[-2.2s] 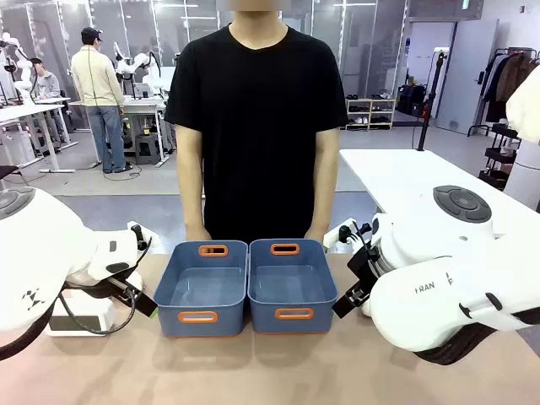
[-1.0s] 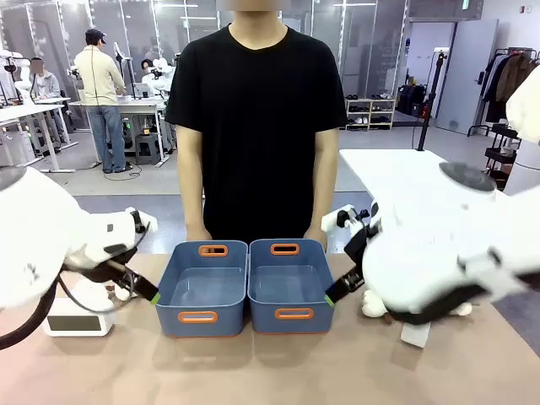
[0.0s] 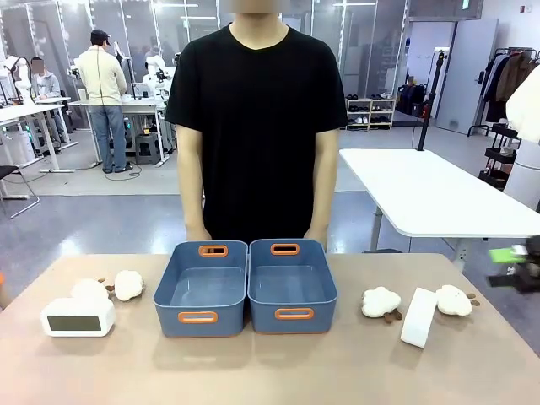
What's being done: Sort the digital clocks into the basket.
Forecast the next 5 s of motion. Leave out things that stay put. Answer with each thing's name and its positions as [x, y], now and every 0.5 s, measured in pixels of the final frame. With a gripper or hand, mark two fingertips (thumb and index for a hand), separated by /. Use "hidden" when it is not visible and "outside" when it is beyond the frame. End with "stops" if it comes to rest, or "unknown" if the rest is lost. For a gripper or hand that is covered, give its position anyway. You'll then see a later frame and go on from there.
white cloud plush toy: [455, 300] [455, 300] [455, 300] [454, 301] [429, 289] [359, 243] [289, 241] [226, 274] [213, 279] stops
hand on the left: [208, 248]/[202, 258] [215, 247]/[208, 258] [222, 247]/[215, 257] [229, 246]/[222, 256] [236, 245]/[229, 256] [229, 245]/[223, 255] [216, 245]/[210, 256] [203, 246]/[196, 257] [205, 251]/[199, 261] [211, 251]/[205, 261] [231, 246]/[224, 256]
hand on the right: [306, 247]/[313, 257] [344, 253]/[356, 262] [382, 259]/[398, 266] [415, 270]/[439, 280] [409, 282]/[435, 296] [346, 236]/[363, 253] [291, 207]/[299, 227] [248, 200]/[247, 214] [306, 214]/[308, 224] [321, 235]/[326, 243] [336, 249]/[344, 257]
robot's left gripper: outside outside outside outside outside outside outside outside outside outside/[5, 264] outside/[25, 268]
robot's right gripper: [479, 282]/[483, 258] outside stops

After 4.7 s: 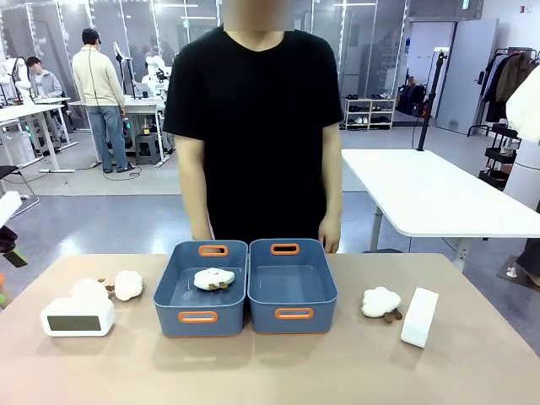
white digital clock: [78, 316] [78, 316] [78, 316] [78, 316] [78, 316] [78, 316] [78, 316] [78, 317] [74, 311] [59, 276] [102, 250]
white cloud plush toy: [127, 285] [127, 285] [127, 285] [127, 285] [131, 287] [148, 241] [193, 280] [211, 296] stops
hand on the left: [213, 250]/[208, 260] [242, 244]/[235, 254] [220, 240]/[214, 250] [162, 258]/[145, 266] [150, 287]/[133, 296] [158, 232]/[142, 251] [207, 277]/[195, 291] [227, 281]/[218, 293] [223, 225]/[219, 237] [226, 240]/[220, 251] [215, 248]/[208, 259]
hand on the right: [321, 243]/[327, 251] [347, 252]/[355, 260] [334, 254]/[343, 262] [307, 248]/[314, 258] [285, 245]/[293, 256] [287, 245]/[294, 256] [312, 245]/[318, 254] [334, 247]/[339, 254] [343, 250]/[349, 256] [326, 244]/[332, 253] [316, 242]/[324, 252]
robot's left gripper: outside/[22, 267] outside/[22, 269] [33, 307]/[53, 274] [57, 327]/[74, 296] [62, 328]/[77, 297] [61, 328]/[77, 297] [62, 328]/[77, 297] [72, 337]/[82, 320] [73, 329]/[75, 326] [68, 313]/[74, 299] [79, 264]/[82, 257]

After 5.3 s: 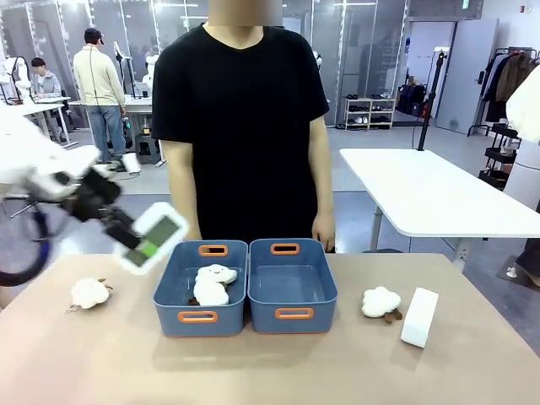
white digital clock: [151, 238] [227, 254] [286, 271] [283, 284] stops
white cloud plush toy: [381, 303] [381, 303] [381, 303] [381, 303] [381, 305] [369, 278] [344, 244] [265, 233] [201, 284] [202, 277] [202, 277]
hand on the left: [202, 251]/[196, 261] [218, 246]/[211, 257] [234, 241]/[227, 252] [246, 238]/[239, 248] [246, 234]/[239, 241] [238, 237]/[231, 245] [226, 239]/[220, 249] [201, 240]/[195, 250] [191, 240]/[184, 250] [214, 244]/[208, 254] [240, 247]/[234, 257]
hand on the right: [314, 241]/[322, 251] [320, 246]/[328, 255] [329, 248]/[335, 256] [345, 255]/[351, 262] [353, 283]/[365, 295] [351, 266]/[363, 278] [335, 238]/[344, 253] [253, 226]/[262, 248] [193, 269]/[202, 286] [249, 208]/[246, 220] [343, 235]/[346, 242]
robot's left gripper: [158, 252]/[156, 244] [260, 261]/[253, 251] [288, 279]/[279, 269] [288, 279]/[273, 265] [241, 221]/[226, 217] [109, 220]/[108, 228] outside outside outside stops
robot's right gripper: outside outside outside outside outside outside outside outside [524, 284]/[491, 257] [473, 311]/[426, 294] [464, 311]/[418, 296]

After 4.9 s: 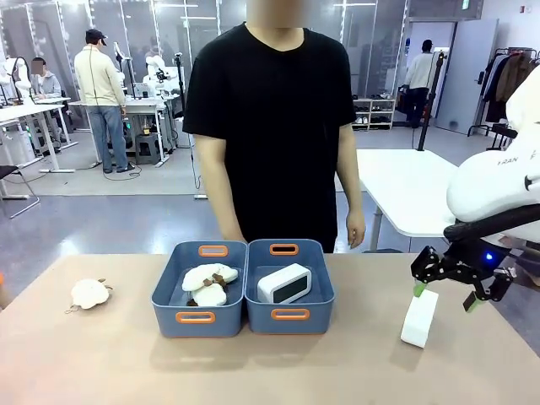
white digital clock: [419, 317] [419, 317] [419, 317] [420, 311] [412, 290] [357, 243] [310, 247] [305, 245] [358, 231] [405, 219] [345, 241]
white cloud plush toy: [90, 293] [90, 293] [90, 293] [90, 293] [91, 293] [94, 293] [142, 268] [197, 258] [225, 284] [232, 279] [232, 279]
hand on the left: [244, 246]/[237, 256] [230, 249]/[223, 259] [218, 248]/[212, 258] [174, 247]/[165, 254] [104, 252]/[88, 254] [124, 283]/[95, 289] [162, 270]/[143, 271] [211, 258]/[200, 266] [206, 262]/[199, 279] [168, 231]/[160, 247] [194, 240]/[186, 253]
hand on the right: [349, 241]/[352, 248] [333, 227]/[335, 234] [330, 238]/[333, 246] [324, 247]/[330, 254] [327, 248]/[335, 255] [327, 240]/[333, 250] [325, 237]/[331, 247] [323, 238]/[329, 247] [322, 241]/[327, 249] stops
robot's right gripper: [462, 310]/[417, 294] [456, 325]/[411, 309] [440, 333]/[401, 316] [434, 339]/[407, 329] [423, 299]/[401, 291] [355, 260]/[337, 249] [287, 264]/[270, 252] [308, 260]/[292, 248] [345, 241]/[332, 226] [432, 230]/[423, 211] [329, 252]/[316, 238]

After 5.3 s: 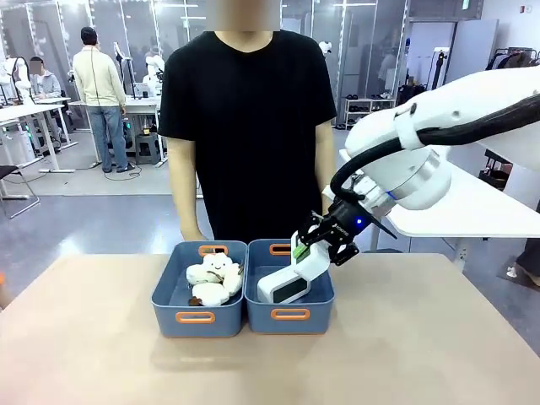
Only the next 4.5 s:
white digital clock: [310, 255] [307, 265] [303, 275] [300, 285] stops
hand on the left: [209, 246]/[202, 256] [216, 244]/[208, 255] [223, 242]/[215, 253] [229, 240]/[222, 251] [209, 241]/[202, 251] [204, 242]/[197, 252] [205, 242]/[198, 252] [209, 244]/[203, 254] stops
hand on the right: [319, 241]/[324, 251] [323, 242]/[329, 251] [328, 242]/[334, 252] [332, 243]/[338, 252] [298, 239]/[305, 251] [300, 242]/[307, 253] [300, 243]/[308, 254] [305, 244]/[313, 255] stops
robot's right gripper: [312, 267]/[297, 255] [325, 273]/[297, 254] [326, 275]/[297, 256] [328, 273]/[299, 254] [328, 273]/[299, 254] [329, 273]/[299, 254] [384, 258]/[358, 230] [512, 253]/[515, 208] [526, 254]/[538, 210] [530, 251]/outside

